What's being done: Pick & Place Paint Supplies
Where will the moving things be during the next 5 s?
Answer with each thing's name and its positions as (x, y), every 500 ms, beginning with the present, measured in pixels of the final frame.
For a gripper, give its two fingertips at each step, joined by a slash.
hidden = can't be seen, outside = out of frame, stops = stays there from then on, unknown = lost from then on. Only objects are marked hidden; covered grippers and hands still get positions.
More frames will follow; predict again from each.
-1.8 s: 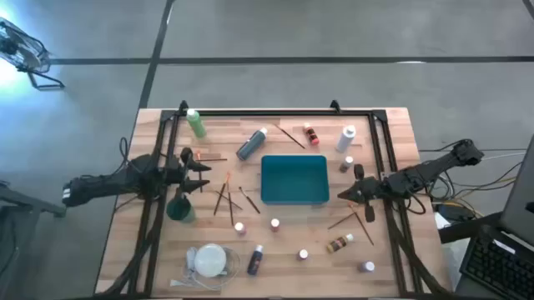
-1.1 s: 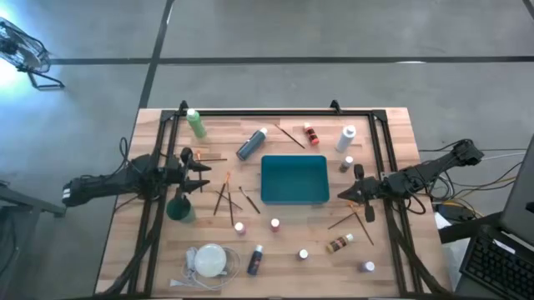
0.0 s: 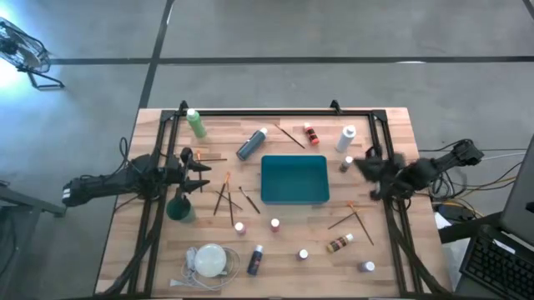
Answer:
robot's left gripper: (212, 170)/(211, 182) (212, 170)/(211, 182) (212, 168)/(211, 179) (208, 154)/(211, 164) (201, 143)/(207, 151) stops
robot's right gripper: (356, 156)/(356, 156) (402, 120)/(402, 120) (402, 101)/(402, 101) (393, 93)/(393, 93) (401, 82)/(402, 82) (411, 75)/(411, 75) (354, 89)/(354, 89) (322, 79)/(322, 79) (350, 97)/(352, 94) (347, 99)/(353, 95) (344, 106)/(353, 98)

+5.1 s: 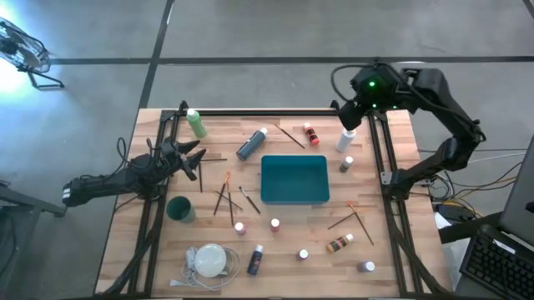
robot's right gripper: (342, 109)/(352, 101) (346, 115)/(357, 109) (351, 123)/(364, 117) (353, 124)/(365, 119) (350, 128)/(364, 123) (349, 131)/(360, 126) (344, 130)/(357, 125) (344, 131)/(355, 127) stops

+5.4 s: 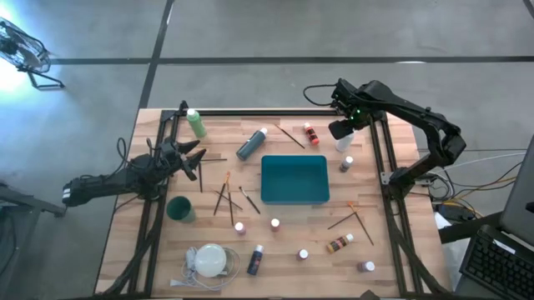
large white paint bottle: (345, 139) (345, 139) (346, 137) (344, 132) (336, 136) (327, 146) (319, 154) (318, 158) (315, 160) stops
robot's right gripper: (347, 132)/(352, 130) (347, 132)/(352, 130) (349, 132)/(354, 130) (345, 125)/(351, 123) (342, 125)/(347, 122) (332, 137)/(337, 134) (323, 150)/(327, 146) (319, 152)/(323, 148) (317, 156)/(322, 152) (318, 159)/(323, 155) (317, 160)/(325, 153)

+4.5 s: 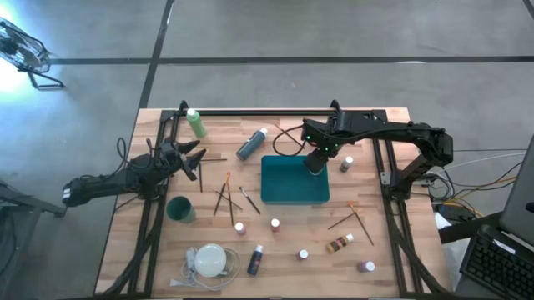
robot's right gripper: (318, 159)/(323, 155) (317, 160)/(325, 153) (317, 156)/(329, 146) (293, 113)/(299, 105) (287, 100)/(294, 92) (280, 108)/(287, 100) (277, 116)/(283, 110) (275, 123)/(282, 117) (275, 125)/(280, 119) stops

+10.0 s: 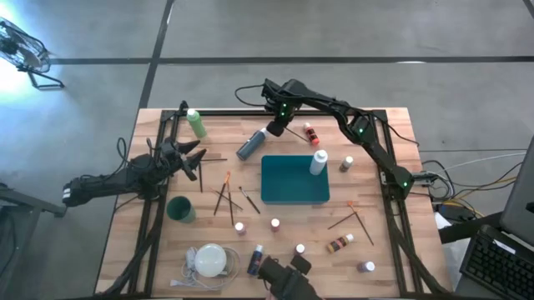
thin paintbrush: (291, 132) (290, 126) (287, 120) (284, 122) (278, 122) (260, 121) (254, 134) stops
robot's left gripper: (201, 142)/(207, 151) (201, 142)/(207, 151) (201, 142)/(207, 151) (200, 141)/(206, 149) (208, 143)/(211, 151) (228, 123)/(232, 135) (245, 118)/(248, 132) (245, 118)/(247, 132) (247, 119)/(248, 132) (246, 119)/(247, 126) (247, 121)/(248, 126)
robot's right gripper: (282, 126)/(282, 126) (277, 117)/(277, 117) (276, 112)/(276, 112) (278, 116)/(278, 116) (263, 110)/(263, 110) (253, 114)/(253, 114) (249, 131)/(249, 131) stops

